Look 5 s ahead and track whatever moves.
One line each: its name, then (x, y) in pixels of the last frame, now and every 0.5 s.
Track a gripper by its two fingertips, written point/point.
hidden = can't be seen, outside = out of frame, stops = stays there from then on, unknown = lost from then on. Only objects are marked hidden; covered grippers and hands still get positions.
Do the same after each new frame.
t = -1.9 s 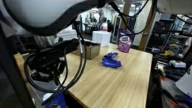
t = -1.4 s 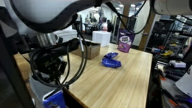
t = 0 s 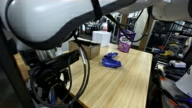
blue Oreo Cakesters box: (52, 107) (50, 107) (48, 106) (47, 105) (47, 103) (47, 104) (47, 106) (44, 107) (42, 107) stops
gripper: (66, 92)/(52, 104) (64, 94)/(53, 103) (61, 96)/(58, 98) (59, 94)/(58, 95) (59, 90)/(57, 91) (57, 89)/(54, 91) (60, 94)/(45, 105) (55, 98)/(48, 103) (51, 102)/(49, 103) (51, 101)/(49, 102) (49, 100)/(48, 101)

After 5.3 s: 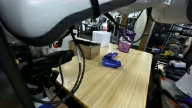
blue Oreo Cakesters box: (40, 106) (46, 100) (47, 96) (49, 95) (50, 95) (50, 96) (50, 96) (50, 96) (49, 96) stops
gripper: (48, 96)/(46, 97) (46, 80)/(44, 81) (49, 74)/(48, 75) (54, 73)/(53, 74) (59, 73)/(56, 74) (64, 78)/(52, 84) (64, 83)/(52, 91) (63, 84)/(54, 90) (62, 85)/(55, 89) (59, 87)/(58, 88) (60, 87)/(58, 88)

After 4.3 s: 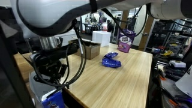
blue Oreo Cakesters box: (49, 97) (48, 97) (48, 97) (46, 98) (45, 99) (44, 100) (44, 102) (44, 104) (43, 104) (43, 103) (43, 101)
gripper: (59, 87)/(58, 88) (60, 87)/(58, 88) (59, 87)/(58, 88) (55, 87)/(54, 88) (56, 88)/(53, 90) (60, 86)/(50, 93) (59, 89)/(51, 94) (55, 94)/(55, 94) (55, 93)/(54, 94) (53, 88)/(51, 89) (51, 83)/(50, 84)

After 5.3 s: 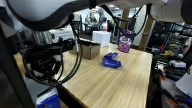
blue Oreo Cakesters box: (43, 100) (38, 101) (39, 102) (41, 101) (41, 102) (41, 102) (41, 102) (43, 102) (41, 102) (40, 102) (39, 104)
gripper: (53, 84)/(52, 85) (46, 89)/(45, 90) (50, 90)/(46, 92) (57, 88)/(44, 95) (58, 87)/(37, 97) (58, 87)/(37, 97) (58, 88)/(39, 97) (55, 92)/(45, 97) (51, 94)/(50, 95) (51, 94)/(49, 95) (49, 96)/(48, 97)

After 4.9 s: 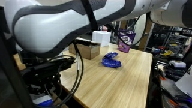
blue Oreo Cakesters box: (39, 103) (39, 103) (41, 100) (44, 98) (46, 98) (51, 99) (56, 100) (57, 101) (57, 101) (57, 100) (56, 99)
gripper: (49, 96)/(48, 97) (49, 95)/(47, 96) (50, 85)/(48, 86) (50, 80)/(49, 80) (50, 80)/(49, 81) (56, 79)/(55, 79) (65, 80)/(64, 80) (69, 79)/(68, 79) (58, 81)/(54, 81) (52, 83)/(40, 84) (49, 80)/(27, 83)

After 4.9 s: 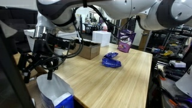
blue Oreo Cakesters box: (56, 99) (56, 99) (56, 100) (57, 107) (58, 107) (62, 107) (67, 107) (70, 102) (66, 95) (62, 88) (60, 84)
gripper: (49, 80)/(28, 83) (51, 81)/(31, 87) (54, 83)/(34, 92) (54, 96)/outside (52, 102)/outside (48, 106)/outside outside (60, 96)/(59, 97) (55, 87)/(54, 88) (51, 78)/(50, 79) (47, 68)/(46, 69)

